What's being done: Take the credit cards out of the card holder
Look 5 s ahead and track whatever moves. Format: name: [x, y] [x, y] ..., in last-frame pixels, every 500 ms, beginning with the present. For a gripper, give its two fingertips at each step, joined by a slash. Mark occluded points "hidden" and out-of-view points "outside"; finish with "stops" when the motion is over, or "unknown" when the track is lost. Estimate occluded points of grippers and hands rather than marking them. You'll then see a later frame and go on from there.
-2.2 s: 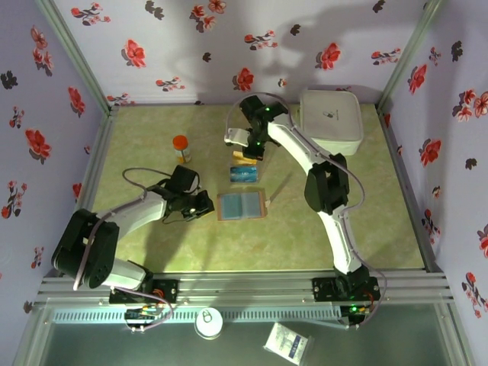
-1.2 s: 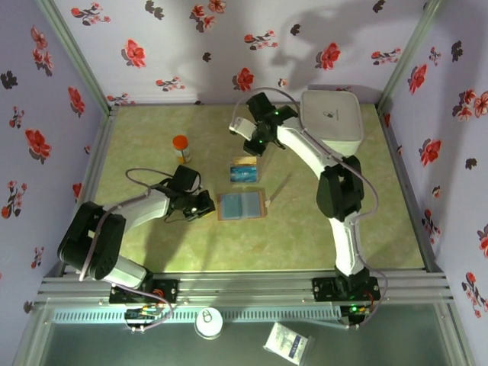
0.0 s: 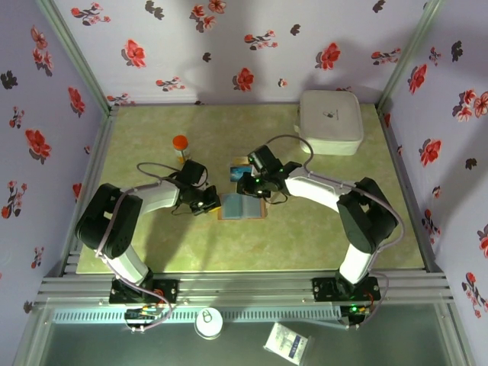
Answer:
robot's left gripper: [219, 206]/[220, 206] [219, 206]/[220, 206] [219, 207]/[219, 207] [219, 207]/[219, 207] [219, 207]/[219, 207] [220, 200]/[223, 198] [227, 205]/[231, 203] [231, 202]/[233, 201] [242, 199]/[244, 198] [252, 203]/[256, 201] [253, 201]/[259, 199]
robot's right gripper: [239, 191]/[244, 192] [234, 201]/[238, 202] [233, 204]/[237, 206] [237, 205]/[241, 206] [240, 206]/[244, 207] [240, 205]/[243, 206] [240, 205]/[242, 206] [242, 196]/[246, 198] [255, 191]/[259, 193] [260, 191]/[264, 193] [262, 191]/[266, 193]

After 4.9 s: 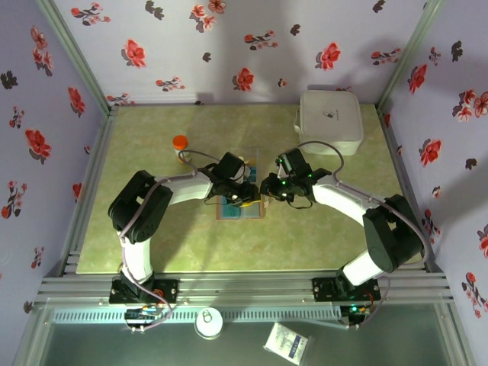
robot's left gripper: [253, 202]/[260, 200] [236, 195]/[240, 193] [221, 202]/[222, 202] [223, 205]/[223, 205] [223, 205]/[223, 205] [222, 205]/[222, 205] [227, 201]/[227, 201] [228, 205]/[228, 205] stops
robot's right gripper: [262, 191]/[266, 193] [252, 190]/[256, 191] [237, 198]/[241, 199] [235, 203]/[239, 204] [233, 203]/[238, 204] [237, 203]/[242, 204] [237, 198]/[242, 199] [240, 201]/[245, 202] stops

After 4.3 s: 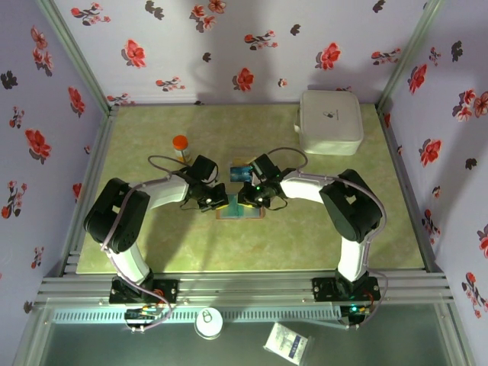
teal credit card: [235, 206] [235, 206] [235, 206] [234, 206] [239, 205] [245, 198] [249, 181] [253, 163] [252, 154] [247, 149] [245, 151]
robot's left gripper: [227, 205]/[227, 205] [227, 205]/[227, 205] [226, 205]/[227, 205] [226, 205]/[226, 205] [225, 206]/[225, 206] [220, 207]/[220, 207] [221, 205]/[221, 205] [212, 201]/[212, 201] [205, 207]/[205, 207] [202, 211]/[202, 211] [202, 212]/[202, 212]
robot's right gripper: [240, 202]/[244, 204] [240, 202]/[244, 204] [239, 204]/[243, 205] [239, 202]/[241, 203] [246, 200]/[246, 200] [254, 198]/[254, 198] [258, 183]/[258, 183] [258, 164]/[258, 163] [250, 146]/[250, 145] [246, 146]/[246, 145] [246, 139]/[248, 135]

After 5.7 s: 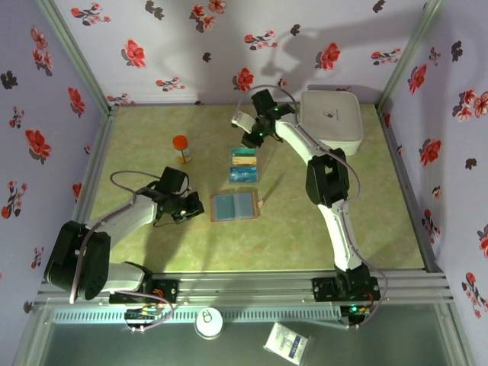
robot's left gripper: [202, 212]/[202, 211] [202, 212]/[202, 212] [202, 212]/[202, 212] [204, 212]/[204, 211] [210, 210]/[210, 210] stops
robot's right gripper: [244, 144]/[246, 140] [242, 146]/[244, 141] [242, 146]/[244, 142] [246, 143]/[249, 138] [246, 157]/[248, 156] [235, 179]/[237, 179] [227, 197]/[231, 198] [224, 205]/[229, 206] [229, 206]/[234, 207] [225, 204]/[230, 205] [222, 206]/[226, 207]

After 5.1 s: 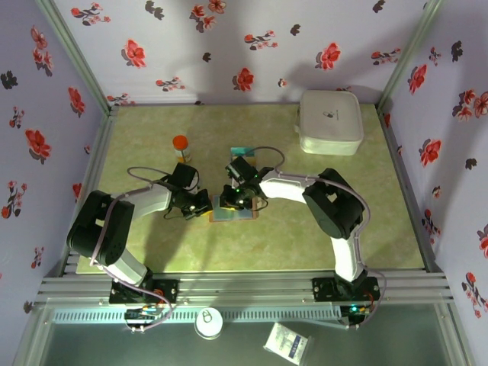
robot's left gripper: [211, 210]/[211, 210] [211, 210]/[211, 210] [216, 203]/[216, 203] [220, 207]/[224, 204] [227, 202]/[228, 201] [235, 197]/[238, 196] [250, 203]/[255, 201] [241, 193]/[248, 190] [222, 198]/[226, 196] [221, 204]/[222, 203] [219, 210]/[219, 209]
robot's right gripper: [223, 207]/[227, 208] [230, 206]/[234, 207] [231, 205]/[235, 206] [232, 205]/[235, 206] [232, 205]/[235, 206] [243, 187]/[247, 188] [258, 185]/[263, 186] [256, 185]/[261, 187] [239, 194]/[244, 195] [232, 202]/[237, 203] [240, 208]/[245, 208]

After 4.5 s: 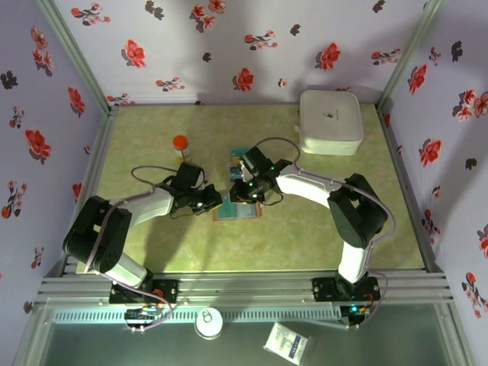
robot's right gripper: [232, 201]/[237, 201] [238, 206]/[242, 207] [242, 209]/[245, 209] [242, 208]/[245, 208] [232, 201]/[237, 202] [229, 205]/[233, 206] [229, 205]/[233, 206] [233, 205]/[236, 205] [233, 204]/[237, 205] [232, 204]/[237, 204] [229, 203]/[233, 204]

